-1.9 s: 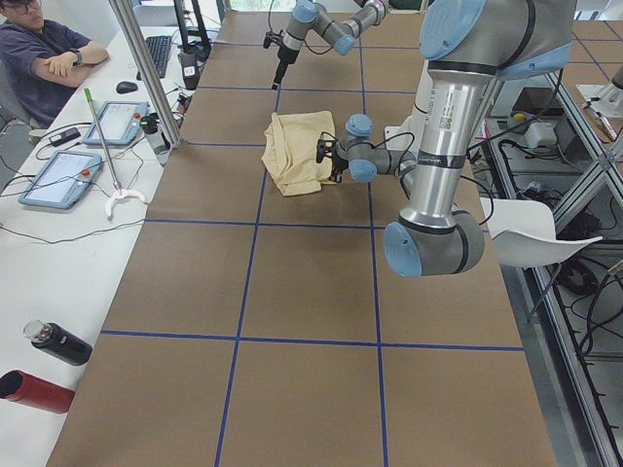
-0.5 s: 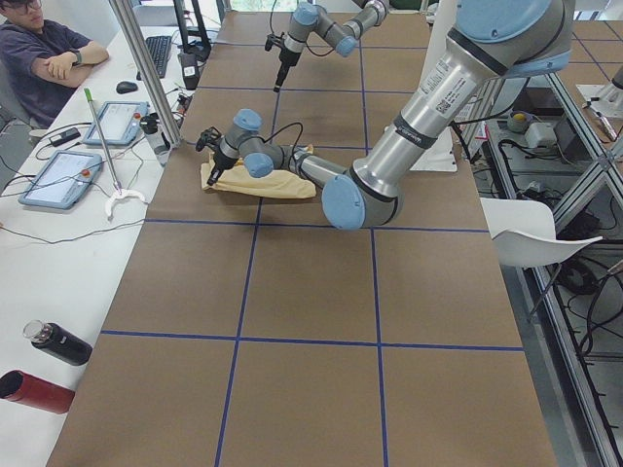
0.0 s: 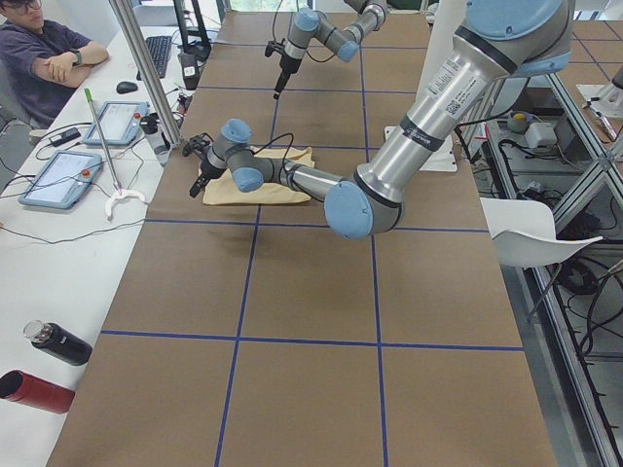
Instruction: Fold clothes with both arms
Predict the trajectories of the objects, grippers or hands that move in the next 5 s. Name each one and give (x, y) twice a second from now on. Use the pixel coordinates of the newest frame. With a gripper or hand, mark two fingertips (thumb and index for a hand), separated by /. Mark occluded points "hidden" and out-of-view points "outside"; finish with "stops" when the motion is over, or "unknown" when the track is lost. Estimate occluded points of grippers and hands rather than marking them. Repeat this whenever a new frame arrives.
pale yellow shirt: (259, 177) (258, 177) (257, 176) (257, 176) (257, 176) (258, 176) (266, 170) (275, 165) (282, 160) (288, 156) (290, 155)
human hand with wristwatch: (47, 61)/(50, 75) (47, 61)/(50, 75) (47, 61)/(50, 76) (48, 56)/(50, 70) (50, 47)/(51, 60) (53, 37)/(52, 49) (52, 24)/(49, 29) (52, 12)/(45, 9) (53, 7)/(45, 2) stops
robot's left gripper: (193, 194)/(201, 185) (199, 202)/(214, 187) stops
robot's right gripper: (275, 99)/(280, 89) (269, 124)/(278, 115) (279, 142)/(286, 135) (283, 148)/(288, 143) (288, 152)/(292, 147) (291, 153)/(293, 150) (289, 150)/(289, 149) (300, 133)/(300, 132) (321, 127)/(321, 127) (321, 127)/(321, 127) (296, 120)/(300, 113)

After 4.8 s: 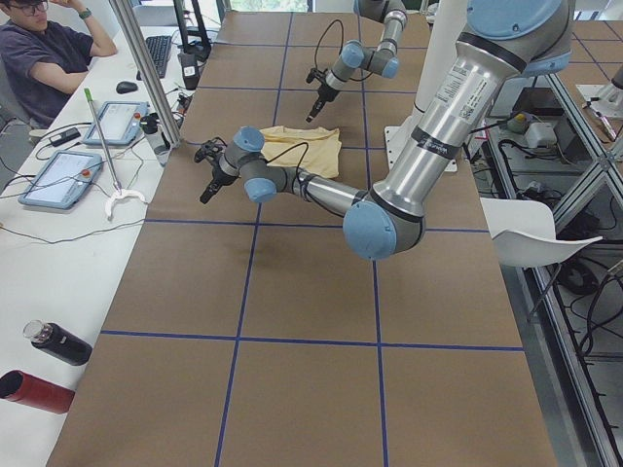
human hand with wristwatch: (57, 6)/(49, 1) (56, 6)/(48, 1) (55, 6)/(47, 1) (63, 3)/(55, 0) (67, 3)/(59, 0) (70, 4)/(63, 0) (74, 4)/(67, 0) stops
robot's right gripper: (309, 123)/(310, 120) (282, 125)/(287, 112) (268, 137)/(273, 121) (270, 143)/(273, 129) (274, 141)/(275, 138) (276, 136)/(276, 136) (280, 127)/(280, 127) (278, 127)/(278, 124) (295, 125)/(296, 117) (315, 139)/(318, 127) (315, 145)/(317, 127)

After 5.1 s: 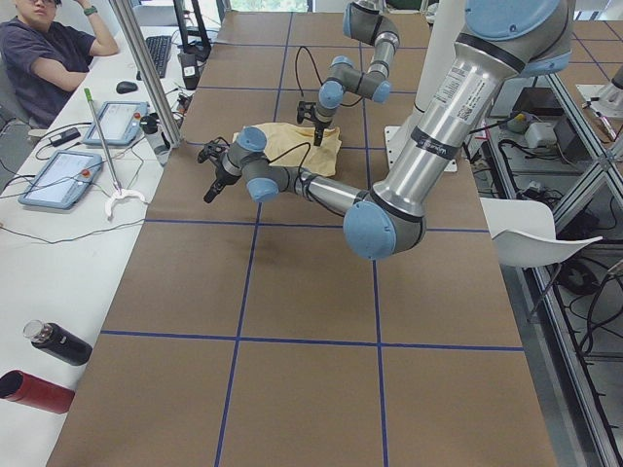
human hand with wristwatch: (78, 3)/(72, 0) outside outside outside outside (54, 10)/(45, 3) (55, 15)/(48, 6) (53, 18)/(47, 7) stops
robot's right gripper: (315, 144)/(317, 126) (318, 138)/(319, 119) (319, 136)/(320, 117) (319, 132)/(320, 113) (324, 118)/(324, 100) (317, 129)/(317, 112) (311, 136)/(311, 127) (310, 134)/(311, 131) (309, 137)/(309, 132) (309, 136)/(309, 135) (312, 128)/(312, 128)

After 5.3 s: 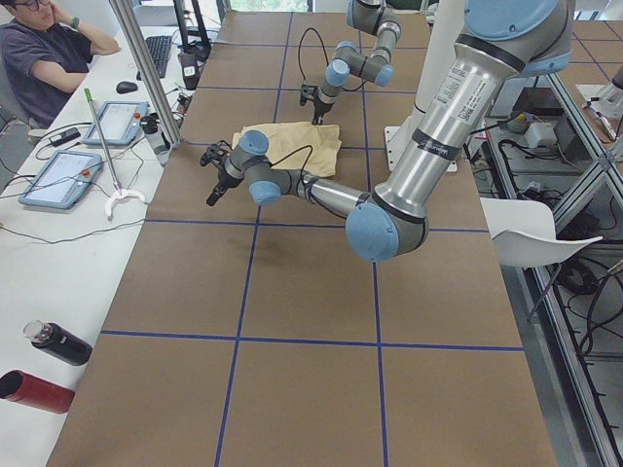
human hand with wristwatch: (55, 21)/(49, 11) (54, 22)/(49, 12) (54, 24)/(49, 15) (54, 25)/(50, 16) (54, 25)/(50, 17) (58, 21)/(53, 14) (64, 14)/(58, 8) (70, 7)/(63, 2) (82, 10)/(77, 4) (103, 36)/(104, 33) (124, 63)/(130, 62)
robot's left gripper: (209, 204)/(222, 188) (212, 198)/(225, 182) (243, 179)/(254, 160) (299, 169)/(302, 147) (324, 175)/(323, 158) (328, 178)/(326, 166) (331, 178)/(328, 166) (330, 172)/(330, 169) stops
robot's right gripper: (314, 125)/(314, 124) (310, 125)/(310, 117) (312, 111)/(313, 96) (316, 102)/(317, 90) (316, 102)/(317, 90) (316, 103)/(317, 90) (316, 103)/(317, 90) (317, 103)/(318, 91) (320, 112)/(323, 101) (313, 129)/(320, 122) (318, 132)/(325, 127)

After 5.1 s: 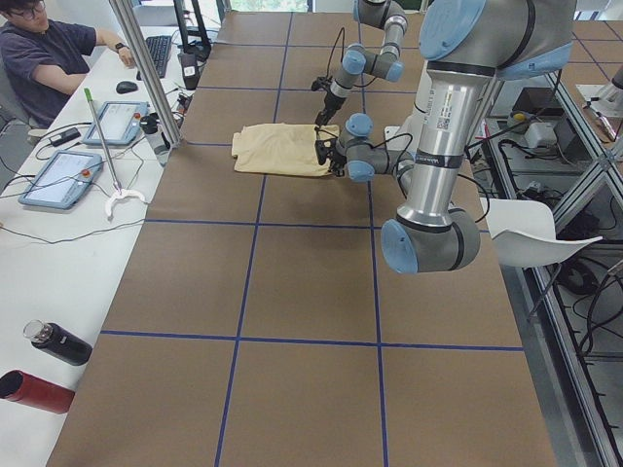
pale yellow shirt: (287, 150) (287, 150) (287, 150) (287, 150) (287, 150) (287, 150) (291, 147) (296, 145) (311, 143) (309, 145) (307, 147)
robot's left gripper: (330, 171)/(330, 170) (328, 171)/(328, 170) (328, 171)/(328, 170) (328, 171)/(328, 170) (328, 170)/(328, 170) (328, 170)/(328, 169) (329, 162)/(329, 161) (339, 142)/(339, 141) (360, 125)/(360, 124) (350, 133)/(350, 132) (316, 135)/(316, 134)
robot's right gripper: (319, 133)/(326, 127) (324, 135)/(331, 129) (327, 137)/(334, 132) (328, 139)/(335, 134) (328, 139)/(332, 136) (329, 139)/(330, 139) (327, 134)/(328, 134) (342, 117)/(342, 117) (358, 106)/(359, 106) (337, 109)/(338, 109) (311, 111)/(312, 111)

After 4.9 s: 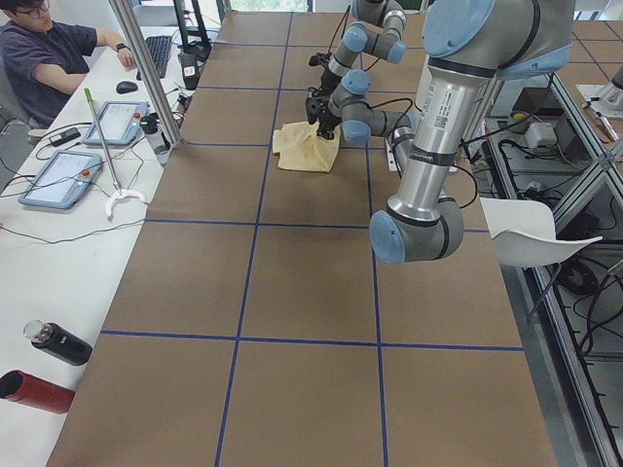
robot's left gripper: (321, 135)/(321, 134) (291, 142)/(291, 141) (281, 150)/(281, 150) (279, 154)/(279, 154) (269, 160)/(269, 147) (257, 162)/(263, 144) (236, 179)/(248, 162) (218, 219)/(236, 199) (236, 288)/(254, 261) (269, 338)/(281, 304) (279, 341)/(290, 307)
robot's right gripper: (315, 110)/(315, 110) (299, 116)/(300, 116) (290, 120)/(290, 119) (283, 119)/(284, 118) (273, 112)/(280, 107) (275, 115)/(284, 106) (269, 84)/(275, 72) (276, 35)/(277, 23) (301, 14)/(301, 4) (317, 16)/(319, 7) (315, 18)/(316, 9)

